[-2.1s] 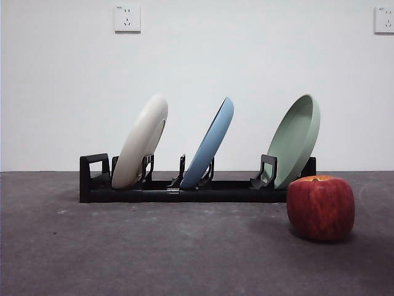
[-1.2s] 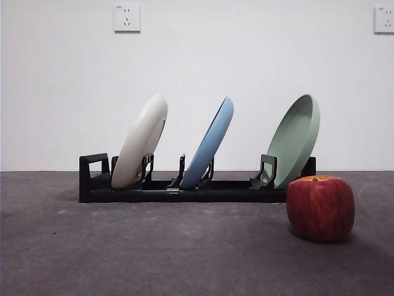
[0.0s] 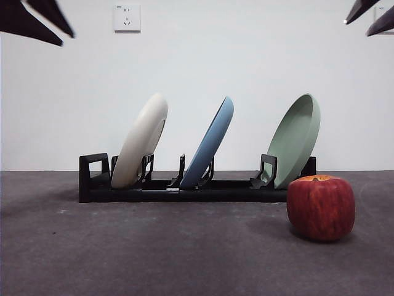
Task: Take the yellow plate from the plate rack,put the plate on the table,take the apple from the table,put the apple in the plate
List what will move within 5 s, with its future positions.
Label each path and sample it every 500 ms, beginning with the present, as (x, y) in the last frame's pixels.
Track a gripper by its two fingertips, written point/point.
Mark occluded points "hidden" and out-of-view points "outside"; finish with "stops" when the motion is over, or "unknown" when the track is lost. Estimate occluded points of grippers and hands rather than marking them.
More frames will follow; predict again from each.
cream plate: (140, 141) (140, 141) (140, 141) (142, 141) (128, 82) (98, 8) (116, 62) (164, 188) (176, 223) stops
left gripper: (62, 44)/(74, 37) (112, 62)/(132, 48) (148, 98)/(168, 87) (160, 101)/(164, 99) (159, 78)/(163, 78) outside outside (227, 236)/(233, 243) (211, 162)/(236, 170) outside outside
right gripper: (345, 23)/(367, 35) (341, 32)/(368, 48) (343, 36)/(370, 52) (344, 39)/(372, 55) (344, 39)/(372, 55) (345, 39)/(372, 55) (345, 39)/(372, 55) (345, 39)/(372, 55) (328, 38)/(362, 58) (304, 96)/(352, 109) (293, 215)/(349, 203)

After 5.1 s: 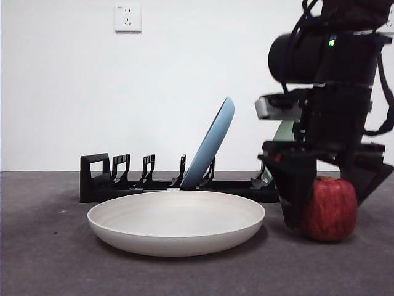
red apple: (324, 208) (280, 172) (189, 107) (179, 189) (176, 203) (170, 203) (167, 203) stops
left gripper: outside outside outside outside outside outside outside outside (83, 68)/(86, 64) (49, 47)/(52, 43) (1, 17)/(4, 14)
right gripper: (292, 229)/(349, 215) (245, 194)/(300, 182) (151, 123)/(207, 122) (144, 213)/(199, 199) (141, 228)/(198, 212) (130, 212)/(195, 200) (131, 132)/(196, 137) (210, 46)/(244, 55) (269, 25)/(277, 29) (294, 50)/(298, 54) (328, 91)/(332, 95)

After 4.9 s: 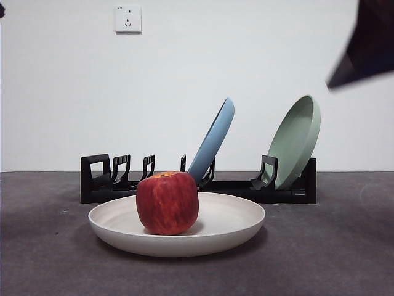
right gripper: (327, 84)/(330, 89) (332, 107)/(336, 112) (332, 107)/(336, 112) (332, 107)/(336, 112) (332, 107)/(336, 112) (333, 106)/(337, 111) (384, 61)/(387, 65) outside outside outside outside

